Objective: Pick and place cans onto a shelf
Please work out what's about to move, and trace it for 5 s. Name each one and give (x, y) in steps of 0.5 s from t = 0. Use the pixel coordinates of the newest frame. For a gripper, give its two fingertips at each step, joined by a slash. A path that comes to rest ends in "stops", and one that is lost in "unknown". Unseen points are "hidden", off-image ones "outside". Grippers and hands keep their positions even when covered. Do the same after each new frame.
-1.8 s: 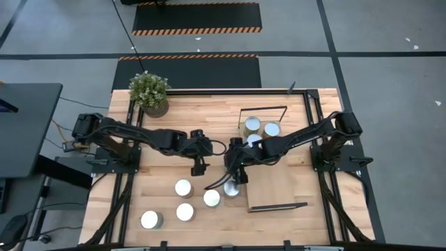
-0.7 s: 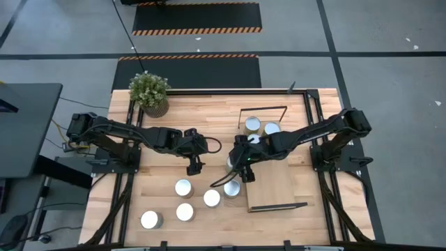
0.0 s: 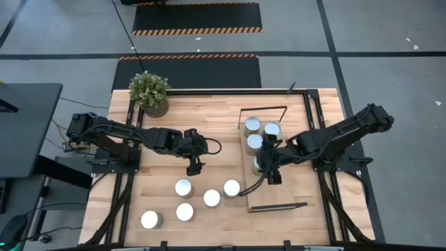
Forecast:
green-label can with silver lid: (261, 165) (271, 156) (273, 147) (273, 144) stops
robot's left gripper: (204, 146)/(206, 163) (204, 145)/(206, 163) (204, 145)/(206, 163) (205, 145)/(207, 163) (207, 146)/(209, 164) (212, 162)/(210, 180) (212, 167)/(211, 187) (206, 166)/(205, 186) stops
robot's right gripper: (259, 171)/(257, 155) (268, 160)/(269, 145) (270, 151)/(272, 137) (269, 148)/(270, 133) (266, 148)/(269, 131) (255, 155)/(257, 137) (234, 171)/(234, 152) (226, 191)/(223, 172) (228, 197)/(225, 178) (230, 196)/(228, 178) (231, 189)/(229, 174)

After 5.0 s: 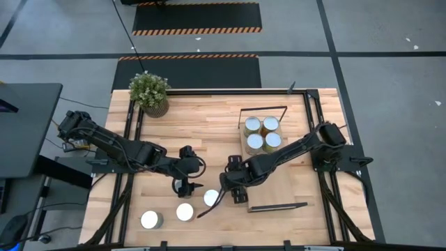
olive-label can with silver lid: hidden (246, 177) hidden hidden hidden (278, 160) stops
robot's left gripper: (203, 166)/(204, 185) (202, 165)/(203, 185) (202, 167)/(203, 187) (206, 160)/(209, 179) (210, 171)/(211, 191) (208, 180)/(208, 200) (211, 194)/(208, 215) (205, 184)/(205, 204) (178, 176)/(180, 195) (172, 196)/(178, 214) (169, 212)/(180, 230)
robot's right gripper: (231, 189)/(229, 174) (246, 183)/(243, 167) (267, 177)/(265, 161) (276, 172)/(274, 157) (274, 170)/(273, 155) (275, 168)/(273, 152) (269, 162)/(267, 145) (255, 168)/(254, 150) (242, 178)/(240, 160) (242, 172)/(240, 155) (242, 169)/(240, 152)

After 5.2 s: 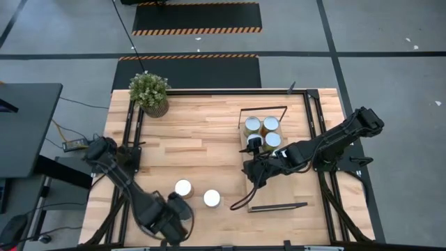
orange-label can with silver lid: (186, 212) hidden hidden hidden hidden hidden hidden (256, 165) (259, 166) (256, 164) (253, 163)
robot's left gripper: (162, 211)/(172, 229) (166, 213)/(177, 230) (178, 206)/(188, 223) (184, 204)/(193, 222) (188, 204)/(194, 220) (202, 180)/(205, 197) (236, 159)/(234, 175) (257, 155)/(251, 171) (257, 158)/(252, 173) (256, 153)/(253, 168) (246, 159)/(242, 175)
robot's right gripper: (242, 169)/(240, 152) (241, 170)/(239, 153) (242, 172)/(238, 155) (242, 172)/(239, 155) (252, 172)/(249, 153) (265, 165)/(263, 146) (270, 163)/(268, 144) (272, 161)/(270, 142) (272, 161)/(271, 141) (273, 161)/(271, 141) (263, 171)/(263, 152)

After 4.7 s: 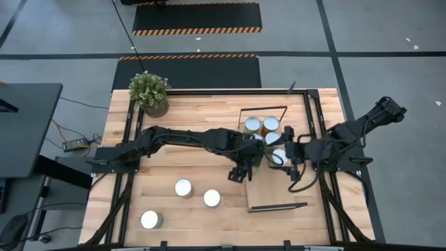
orange-label can with silver lid: (254, 162) (253, 164) (251, 165) hidden hidden hidden hidden (237, 172) stops
robot's left gripper: (252, 155)/(247, 171) (245, 160)/(241, 177) (249, 160)/(245, 175) (235, 161)/(231, 176) (238, 165)/(235, 180) (241, 160)/(237, 178) (232, 162)/(227, 180) (227, 164)/(223, 183) (221, 159)/(219, 179) (219, 150)/(220, 170) (207, 141)/(210, 162)
robot's right gripper: (269, 167)/(267, 147) (263, 173)/(263, 154) (269, 171)/(269, 152) (268, 172)/(268, 154) (267, 173)/(267, 154) (267, 173)/(267, 154) (260, 176)/(260, 158) (250, 182)/(249, 164) (244, 178)/(243, 160) (234, 176)/(234, 158) (231, 177)/(230, 160)

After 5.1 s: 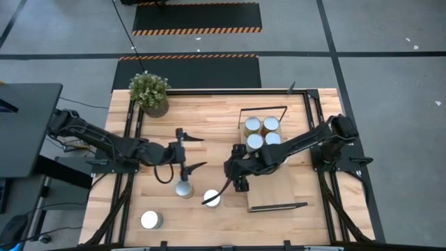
orange-label can with silver lid: (237, 172) hidden hidden hidden hidden hidden hidden hidden (258, 159) stops
robot's left gripper: (205, 140)/(208, 161) (196, 140)/(199, 162) stops
robot's right gripper: (230, 178)/(229, 161) (234, 177)/(234, 161) (234, 178)/(233, 162) (249, 174)/(248, 159) (251, 177)/(251, 161) (258, 174)/(258, 156) (263, 165)/(266, 148) (260, 166)/(264, 149) (239, 166)/(241, 148) (251, 165)/(254, 148) (259, 165)/(262, 148)

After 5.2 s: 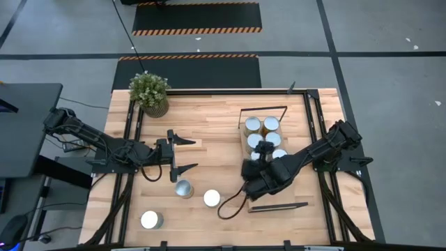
pale-label can with silver lid: (213, 199) (213, 199) hidden hidden hidden hidden hidden hidden (281, 180) stops
robot's left gripper: (196, 143)/(198, 163) (194, 143)/(196, 165) (187, 139)/(190, 160) (173, 133)/(176, 153) (173, 132)/(175, 152) (173, 132)/(175, 152) (173, 133)/(175, 152) (172, 130)/(174, 150) (168, 127)/(172, 147) stops
robot's right gripper: (250, 169)/(254, 151) (219, 193)/(218, 173) (208, 204)/(207, 184) (205, 205)/(203, 186) (210, 205)/(208, 186) (213, 198)/(212, 183) (236, 186)/(238, 170) (261, 186)/(265, 170) (276, 182)/(284, 169) (279, 180)/(289, 169) (278, 180)/(289, 171)

